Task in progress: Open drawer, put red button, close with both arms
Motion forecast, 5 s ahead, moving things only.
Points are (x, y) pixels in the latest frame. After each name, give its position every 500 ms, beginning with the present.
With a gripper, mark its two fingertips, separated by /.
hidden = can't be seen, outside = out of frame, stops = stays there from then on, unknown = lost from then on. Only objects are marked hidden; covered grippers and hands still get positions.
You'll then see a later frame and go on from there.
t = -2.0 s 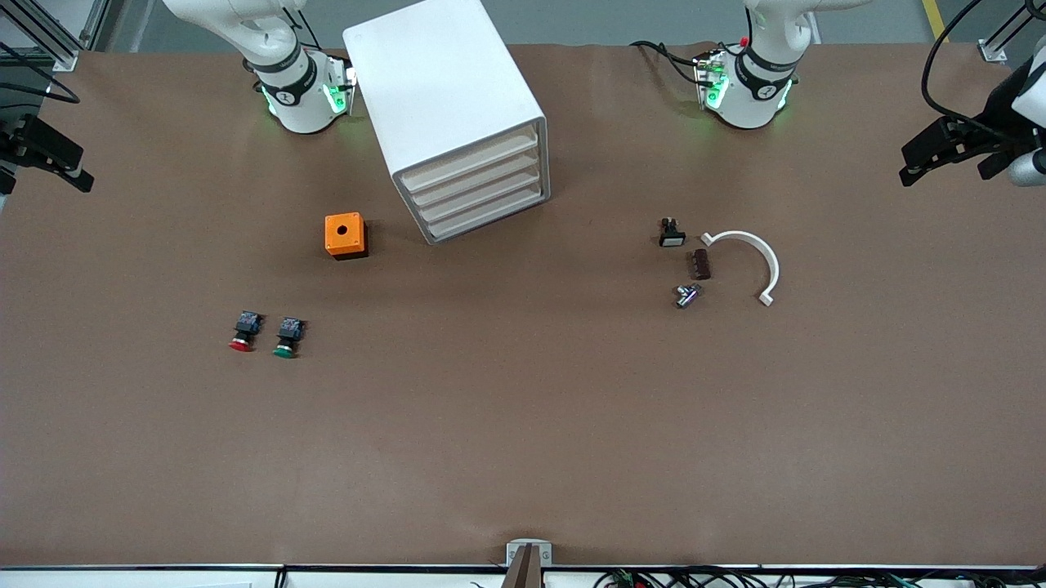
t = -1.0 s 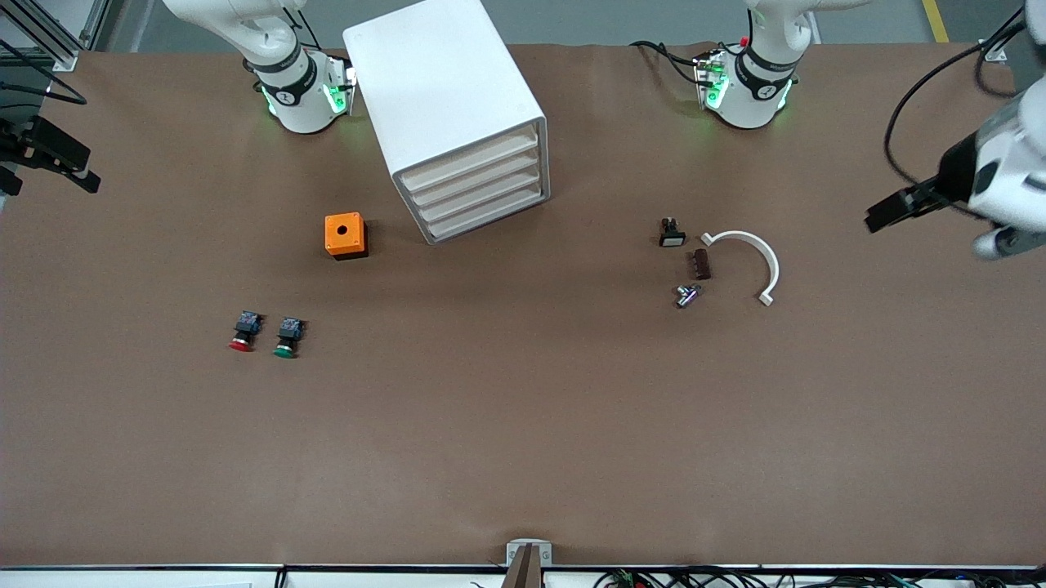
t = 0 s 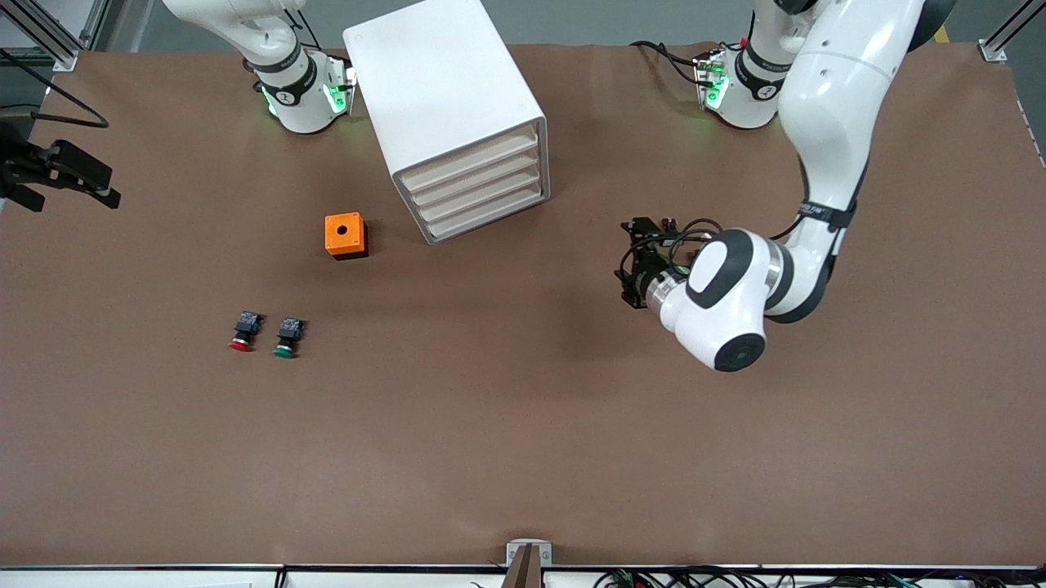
white drawer: (461, 144) (461, 144) (461, 144) (461, 144) (464, 150) (474, 168) (483, 187) (488, 203) stops
robot's left gripper: (617, 268)/(623, 224) (560, 240)/(563, 206) (516, 222)/(513, 190) (495, 195)/(493, 167) (490, 180)/(487, 162) (490, 174)/(489, 169) (518, 221)/(517, 216) (527, 239)/(526, 234) (552, 269)/(551, 244) (652, 325)/(665, 273) (784, 338)/(809, 288)
robot's right gripper: (46, 207)/(116, 204) (107, 293)/(169, 291) (124, 332)/(181, 332) (118, 347)/(170, 344) (142, 350)/(192, 347) (190, 344)/(234, 344) (206, 334)/(248, 338) (215, 318)/(254, 326) (222, 315)/(261, 325) (230, 316)/(260, 324) (238, 319)/(255, 323)

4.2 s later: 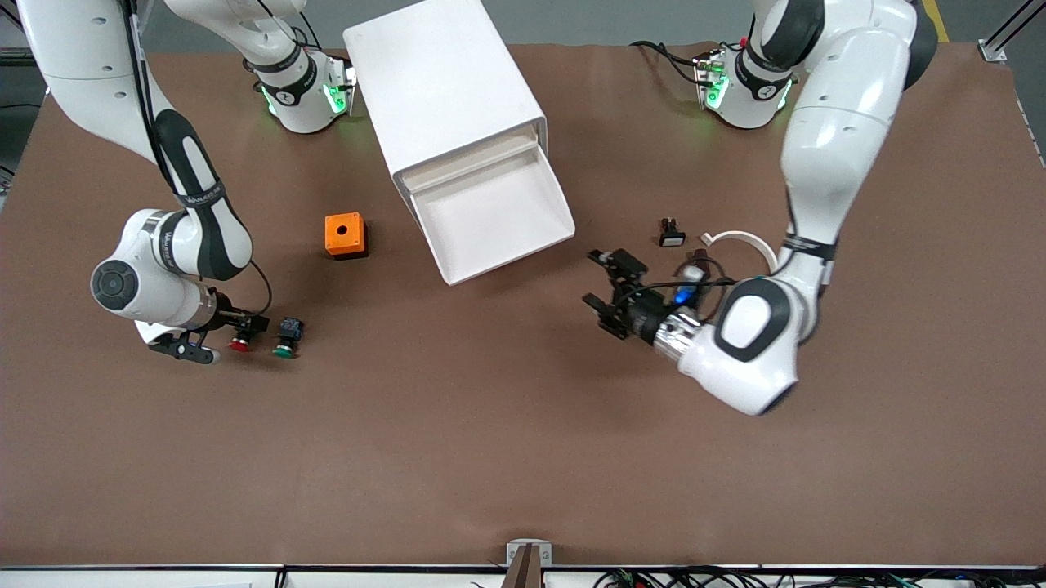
red push button: (245, 332) (246, 330) (248, 328) (274, 306) (301, 284) (363, 252) (443, 232) (480, 236) (489, 243) stops
robot's left gripper: (585, 293)/(590, 254) (720, 341)/(735, 285) (815, 329)/(854, 287) (894, 277)/(955, 248) (868, 272)/(930, 247) (862, 271)/(924, 247) (870, 271)/(933, 246) (892, 250)/(957, 231) (893, 223)/(957, 206) (906, 213)/(970, 197) (885, 208)/(951, 194)
robot's right gripper: (225, 315)/(262, 324) (238, 319)/(255, 323) (242, 314)/(259, 318) (226, 292)/(246, 296) (257, 264)/(278, 272) (366, 224)/(384, 239) (464, 200)/(476, 219) (487, 218)/(497, 237) (494, 222)/(504, 240) (496, 222)/(506, 239) (492, 214)/(510, 246)

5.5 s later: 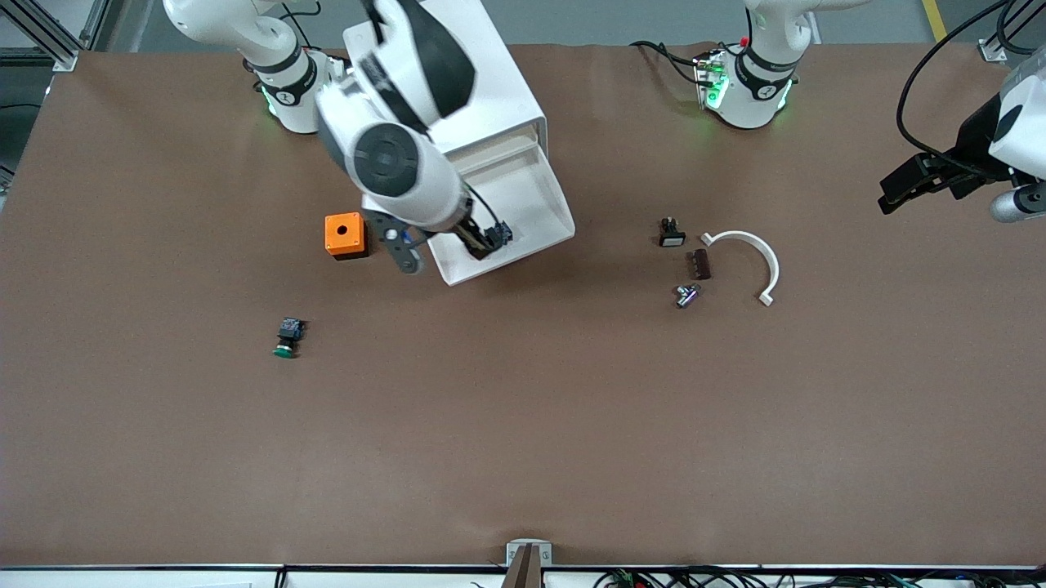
robot's left gripper: (884, 209)/(950, 195) (885, 209)/(950, 195) (884, 209)/(950, 195) (876, 208)/(942, 195) (869, 207)/(935, 194) (871, 207)/(937, 194) (871, 209)/(936, 197) (866, 211)/(931, 199) stops
robot's right gripper: (448, 198)/(478, 241) (325, 164)/(369, 200) (180, 145)/(237, 162) (77, 150)/(136, 155) (87, 153)/(148, 157) (99, 152)/(162, 158) stops

